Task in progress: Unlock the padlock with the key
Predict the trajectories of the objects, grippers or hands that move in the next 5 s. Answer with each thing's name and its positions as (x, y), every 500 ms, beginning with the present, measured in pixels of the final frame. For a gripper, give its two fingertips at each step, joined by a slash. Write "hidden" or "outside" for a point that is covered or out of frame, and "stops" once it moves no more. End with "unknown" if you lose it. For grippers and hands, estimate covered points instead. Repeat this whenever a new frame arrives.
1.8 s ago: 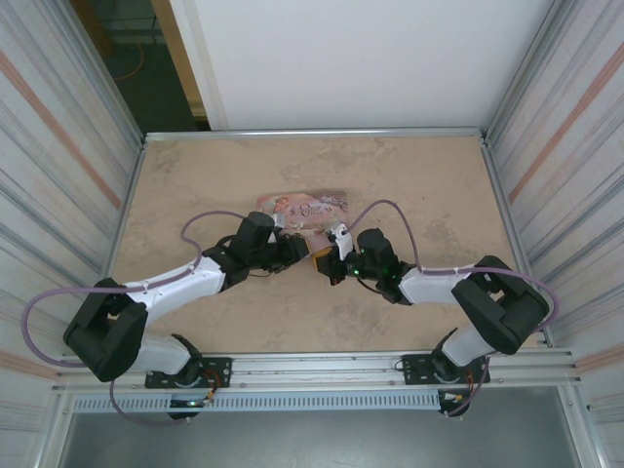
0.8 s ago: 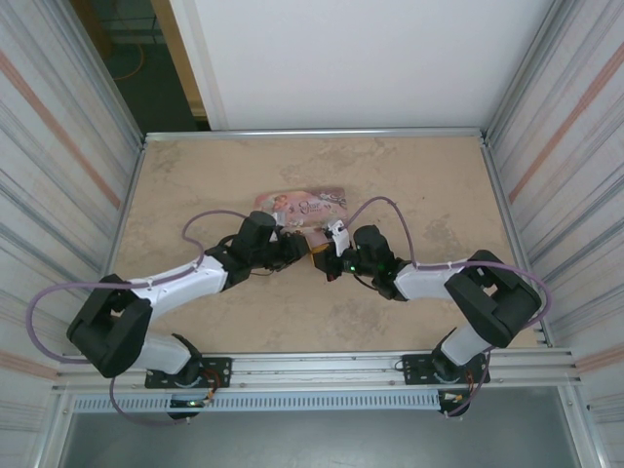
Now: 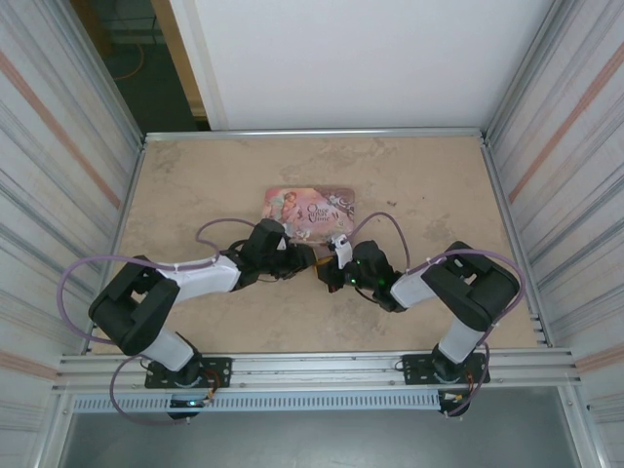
robot's left gripper: (310, 265)/(317, 261) (308, 272)/(318, 266) (289, 270)/(300, 263) (273, 273)/(282, 265) (281, 273)/(287, 264) (286, 272)/(291, 263) (293, 272)/(298, 263) (299, 268)/(304, 260) (306, 264)/(308, 260) stops

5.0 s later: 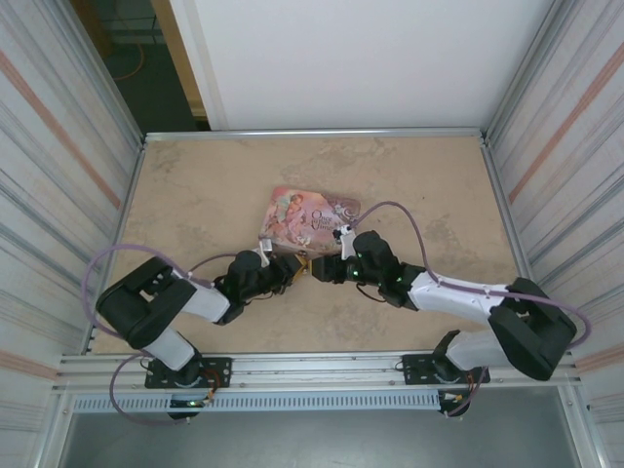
robot's right gripper: (310, 263)/(320, 260) (318, 268)/(334, 251) (321, 293)/(331, 267) (317, 300)/(321, 281) (307, 292)/(310, 280) (303, 288)/(305, 278) (303, 285)/(306, 278) (304, 280)/(305, 277) (304, 278)/(304, 277) stops

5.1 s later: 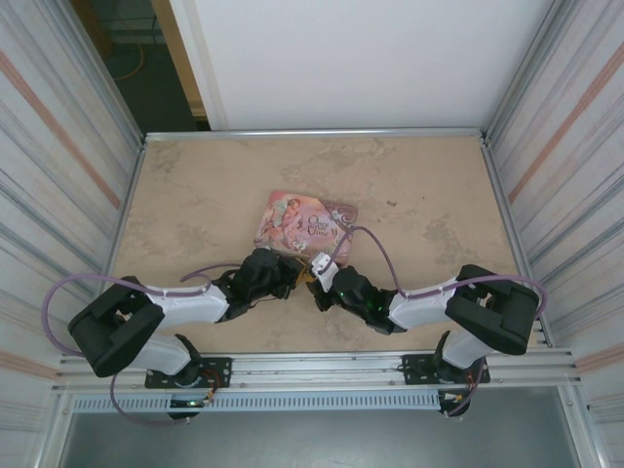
pink storybook tin box: (306, 229) (308, 233) (308, 234) (308, 234) (308, 234) (308, 234) (307, 233) (308, 231) (314, 228) (325, 229) (330, 229)
small blue padlock: hidden (305, 272) hidden hidden hidden hidden hidden hidden (320, 262) (337, 262) (344, 266)
robot's left gripper: (305, 271)/(306, 268) (308, 275)/(309, 273) (308, 277)/(309, 274) (308, 277)/(309, 275) (308, 277)/(309, 275) (307, 277)/(308, 275) (308, 274)/(309, 272) (309, 276)/(311, 272) (287, 277)/(295, 265) (263, 261)/(275, 252) (256, 261)/(269, 253)
robot's right gripper: (308, 275)/(308, 275) (317, 284)/(323, 277) (325, 291)/(333, 276) (314, 291)/(319, 279) (308, 287)/(312, 278) (307, 281)/(307, 280) (309, 276)/(309, 276) (312, 277)/(312, 277) (326, 270)/(327, 269) (345, 268)/(345, 268) (349, 277)/(349, 277)

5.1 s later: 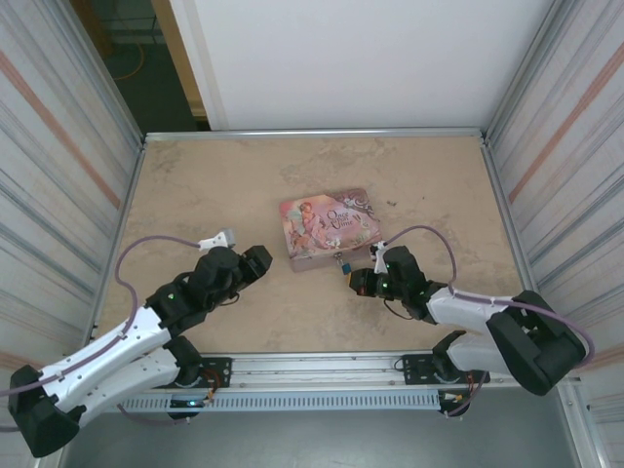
robot's left gripper: (255, 262)/(269, 253) (253, 262)/(266, 254) (251, 263)/(264, 254) (249, 265)/(263, 256) (249, 266)/(263, 256) (257, 263)/(269, 252) (271, 250)/(282, 241) (280, 244)/(290, 236) (292, 246)/(300, 240) stops
robot's right gripper: (348, 278)/(349, 278) (347, 280)/(349, 280) (350, 280)/(363, 282) (352, 265)/(377, 267) (350, 260)/(374, 262) (338, 263)/(359, 260) (337, 267)/(353, 263) (335, 262)/(349, 258) (333, 262)/(343, 259) stops

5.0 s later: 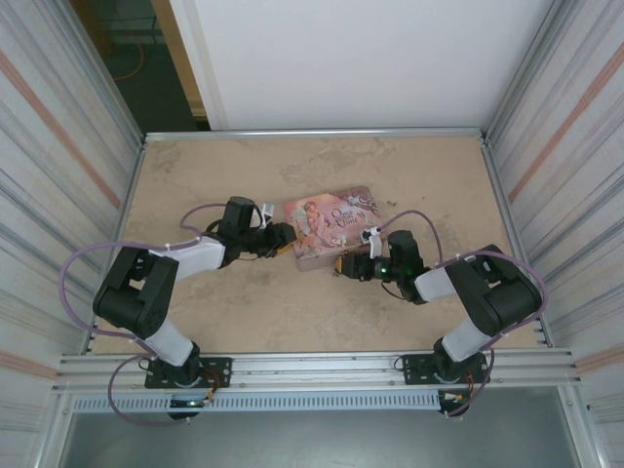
small blue padlock: (340, 267) (343, 268) (346, 272) (352, 269) (355, 266) (359, 263) (364, 260) (370, 254) (376, 249) (377, 262) (373, 286)
small silver key: (335, 273) (340, 276) (343, 280) (348, 277) (350, 273) (353, 269) (357, 265) (363, 259) (371, 254) (373, 269) (371, 295)
robot's left gripper: (293, 244)/(299, 239) (293, 244)/(299, 239) (293, 245)/(299, 240) (299, 248)/(305, 243) (302, 249)/(308, 245) (305, 250)/(311, 246) (306, 251)/(312, 247) (306, 251)/(313, 247) (300, 256)/(310, 250) (280, 246)/(292, 240) (234, 233)/(255, 228)
robot's right gripper: (336, 262)/(342, 261) (342, 261)/(342, 261) (346, 264)/(346, 264) (353, 261)/(353, 261) (357, 258)/(357, 258) (362, 255)/(362, 255) (365, 254)/(365, 254) (373, 245)/(373, 245) (383, 240)/(383, 240) (379, 249)/(380, 249) (371, 283)/(371, 283)

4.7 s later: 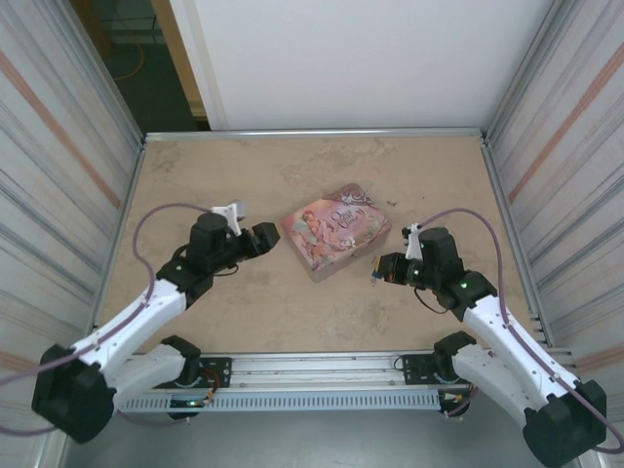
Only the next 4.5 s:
small blue padlock: (376, 271) (371, 296) (367, 316) stops
small silver key: (373, 280) (370, 305) (367, 326) stops
robot's left gripper: (264, 236)/(279, 231) (218, 237)/(242, 230) (209, 245)/(234, 237) (209, 247)/(234, 239) (209, 248)/(234, 240) (205, 251)/(231, 242) (191, 250)/(221, 240) (172, 245)/(206, 235) (153, 236)/(194, 227) (164, 241)/(203, 236)
robot's right gripper: (377, 263)/(378, 263) (368, 293)/(368, 294) (364, 308)/(364, 308) (359, 310)/(359, 310) (359, 310)/(365, 311) (360, 291)/(370, 291) (380, 256)/(400, 258) (413, 226)/(444, 235) (430, 226)/(463, 235) (423, 224)/(454, 230)

